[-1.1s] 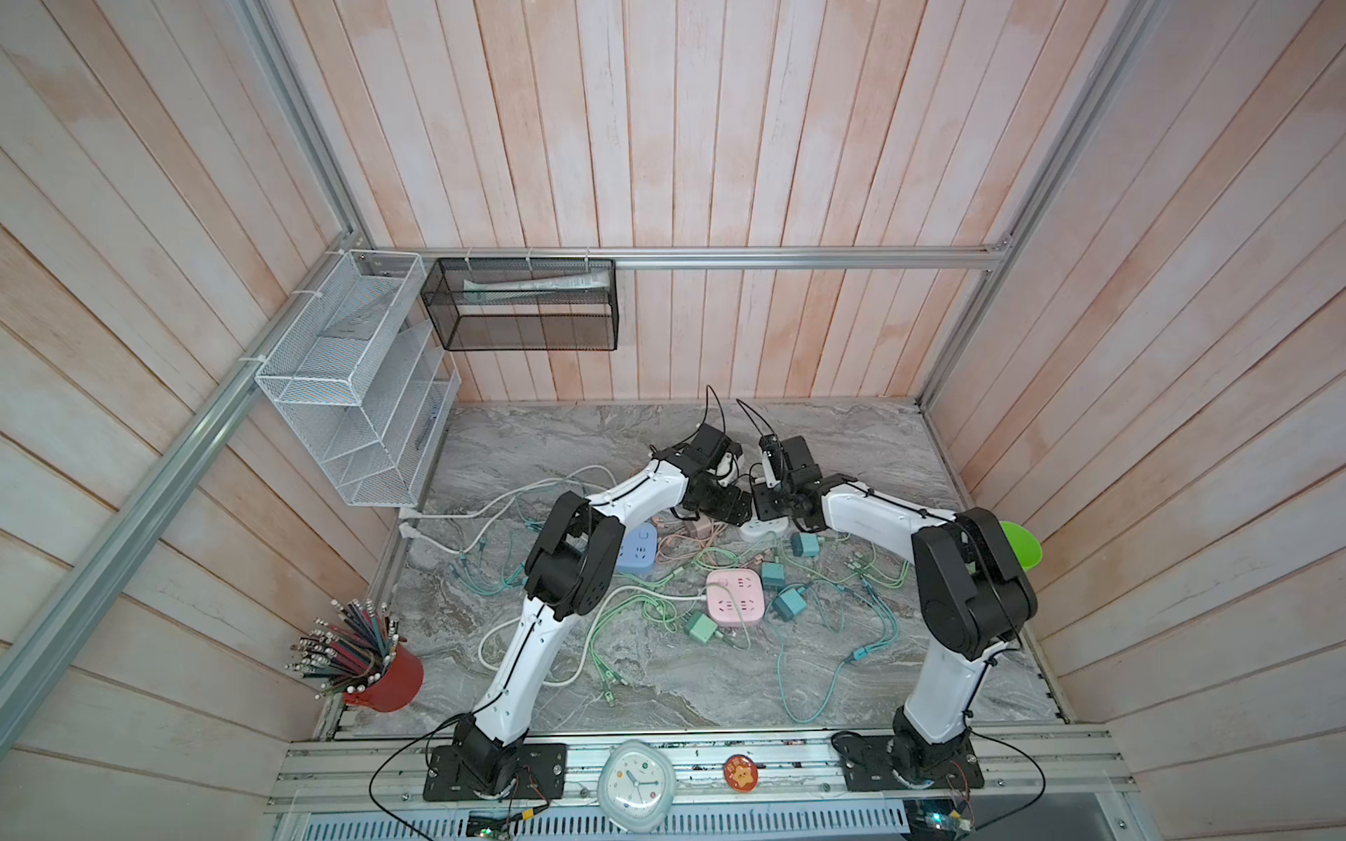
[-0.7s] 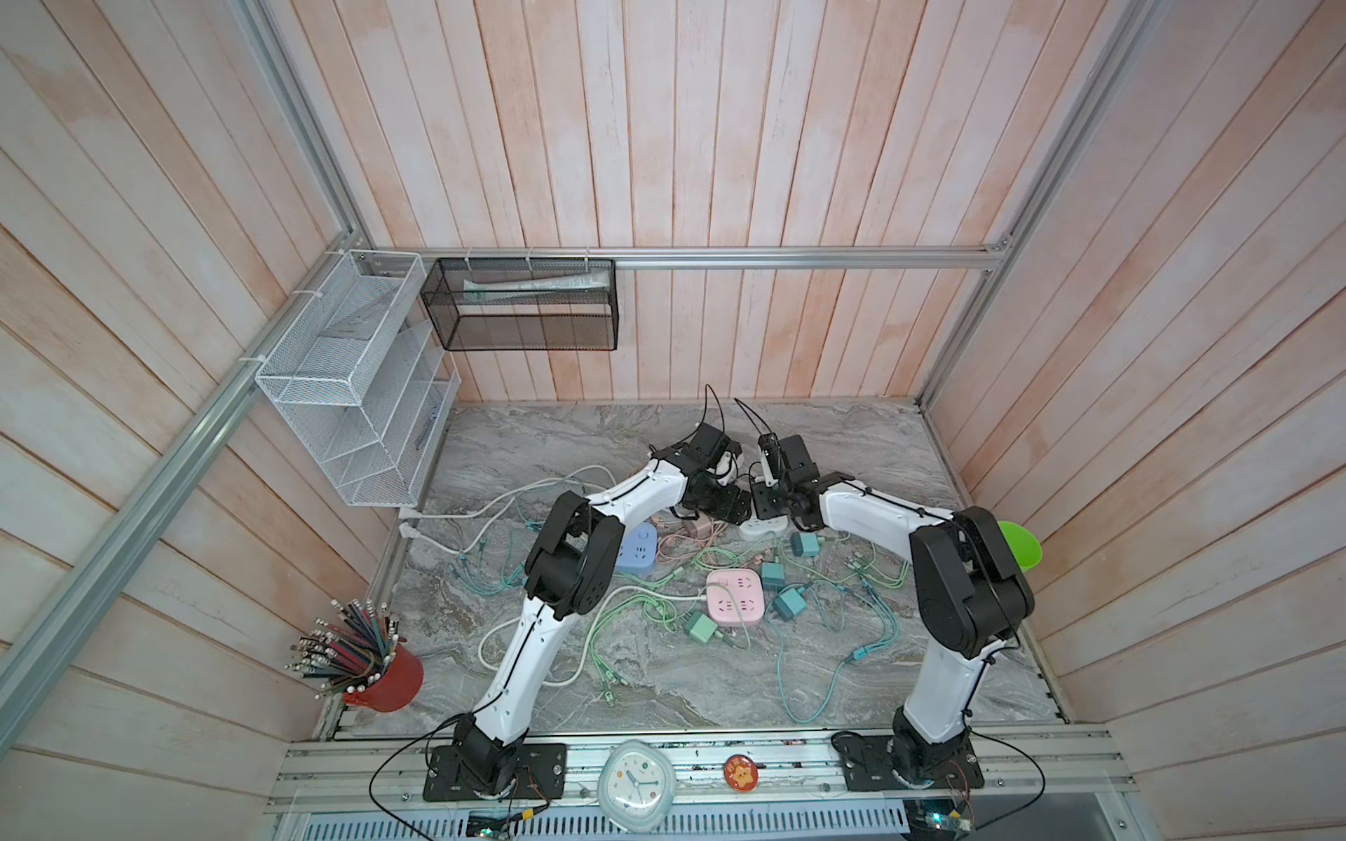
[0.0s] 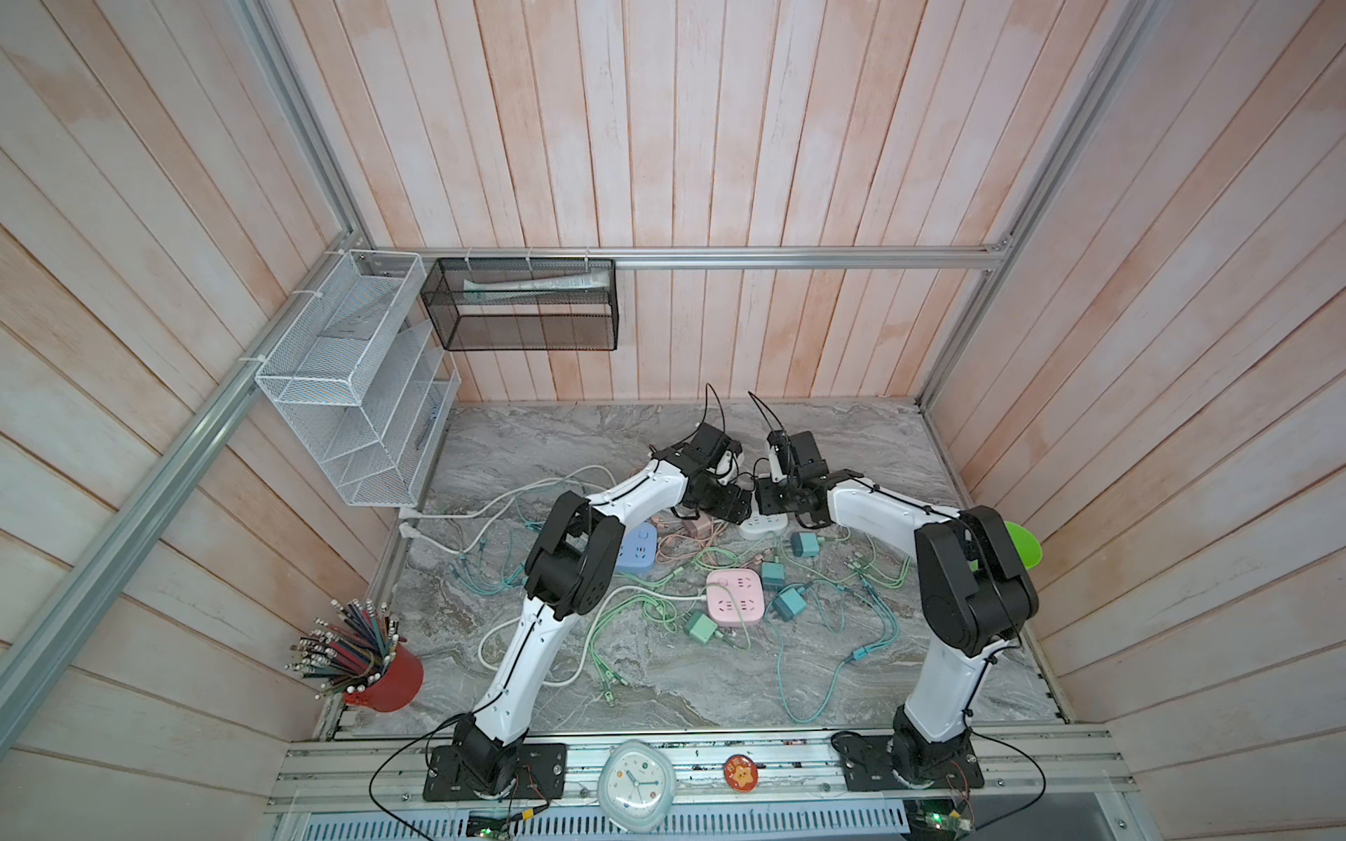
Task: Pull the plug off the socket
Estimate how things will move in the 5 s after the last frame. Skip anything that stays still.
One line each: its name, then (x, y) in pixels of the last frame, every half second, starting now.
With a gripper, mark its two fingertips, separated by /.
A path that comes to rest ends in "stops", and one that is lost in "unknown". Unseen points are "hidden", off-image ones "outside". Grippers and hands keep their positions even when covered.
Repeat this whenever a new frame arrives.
white plug adapter: (763, 502) (763, 492) (787, 496) (810, 500) stops
left gripper: (744, 521)/(751, 509) (744, 521)/(751, 509) (744, 522)/(751, 509) (744, 524)/(751, 509) (744, 524)/(751, 509) (741, 524)/(749, 506) (734, 525)/(745, 501) (711, 522)/(720, 495) (639, 525)/(643, 492) (572, 533)/(577, 500) (541, 549)/(532, 515)
right gripper: (761, 513)/(757, 490) (759, 502)/(755, 479) (779, 506)/(782, 484) (799, 509)/(810, 488) (796, 511)/(809, 489) (799, 505)/(813, 481) (806, 502)/(817, 477) (827, 519)/(833, 491) (841, 552)/(846, 520) (849, 549)/(857, 513) (850, 545)/(858, 509)

